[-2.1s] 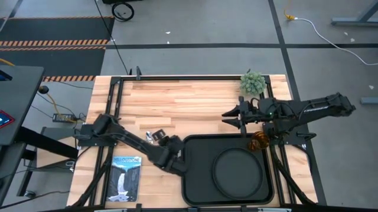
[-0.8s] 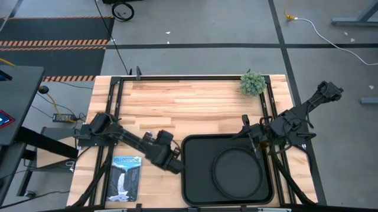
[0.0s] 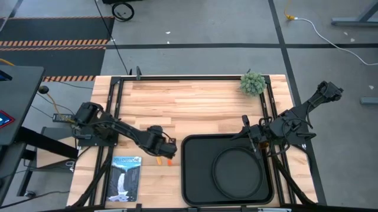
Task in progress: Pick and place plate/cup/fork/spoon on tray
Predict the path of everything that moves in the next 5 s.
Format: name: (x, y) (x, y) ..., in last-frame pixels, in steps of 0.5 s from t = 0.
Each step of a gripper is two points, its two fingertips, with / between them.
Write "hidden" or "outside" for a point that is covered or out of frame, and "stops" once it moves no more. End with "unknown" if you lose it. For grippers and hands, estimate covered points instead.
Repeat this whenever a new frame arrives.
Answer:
fork with orange handle: (166, 150) (166, 150) (166, 150) (166, 150) hidden (193, 163) (202, 169) (210, 175) (207, 174) (208, 171) (208, 170)
robot's left gripper: (160, 141)/(162, 141) (163, 146)/(167, 146) (162, 147)/(167, 148) (165, 149)/(166, 149) (171, 147)/(172, 147) (190, 153)/(190, 153) (204, 161)/(204, 162) (210, 167)/(210, 167) (208, 165)/(208, 165) (206, 165)/(209, 166) (201, 170)/(205, 172)

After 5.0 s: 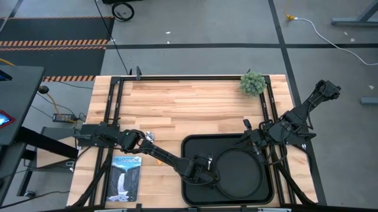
robot's left gripper: (201, 170)/(205, 172) (202, 178)/(204, 183) (203, 183)/(204, 188) (205, 183)/(207, 188) (193, 176)/(194, 179) (181, 171)/(181, 171) (180, 164)/(180, 164) (167, 159)/(167, 159) (148, 156)/(151, 156) (143, 149)/(151, 149) (147, 149)/(153, 148)

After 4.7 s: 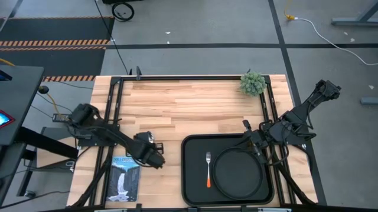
spoon with yellow handle: (154, 148) (154, 148) hidden (155, 147) (156, 146) (170, 151) (191, 159) (198, 167) (199, 169) stops
robot's left gripper: (144, 148)/(151, 147) (149, 149)/(157, 148) (152, 148)/(159, 147) (152, 150)/(156, 149) (153, 149)/(155, 149) (166, 148)/(168, 148) (190, 158)/(192, 158) (198, 166)/(200, 166) (197, 169)/(200, 169) (195, 169)/(200, 170) (205, 164)/(208, 168)

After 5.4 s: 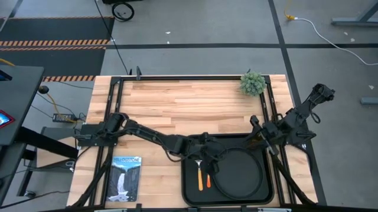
robot's left gripper: (220, 150)/(222, 156) (220, 143)/(221, 149) (219, 135)/(219, 141) (222, 132)/(221, 139) (231, 132)/(231, 139) (232, 133)/(233, 139) (214, 125)/(215, 134) (193, 113)/(193, 123) (168, 116)/(166, 125) (140, 120)/(136, 128) (124, 131)/(119, 138)
robot's right gripper: (247, 147)/(244, 142) (249, 141)/(246, 138) (246, 132)/(245, 131) (242, 130)/(242, 129) (239, 123)/(239, 122) stops

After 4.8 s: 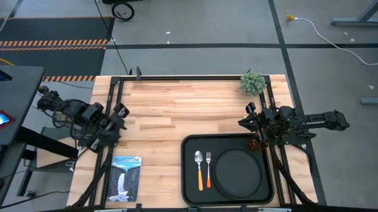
robot's left gripper: (127, 128)/(122, 136) (122, 131)/(116, 138) (120, 134)/(115, 139) (131, 141)/(126, 146) (141, 141)/(138, 147) (143, 141)/(141, 147) (144, 136)/(142, 142) stops

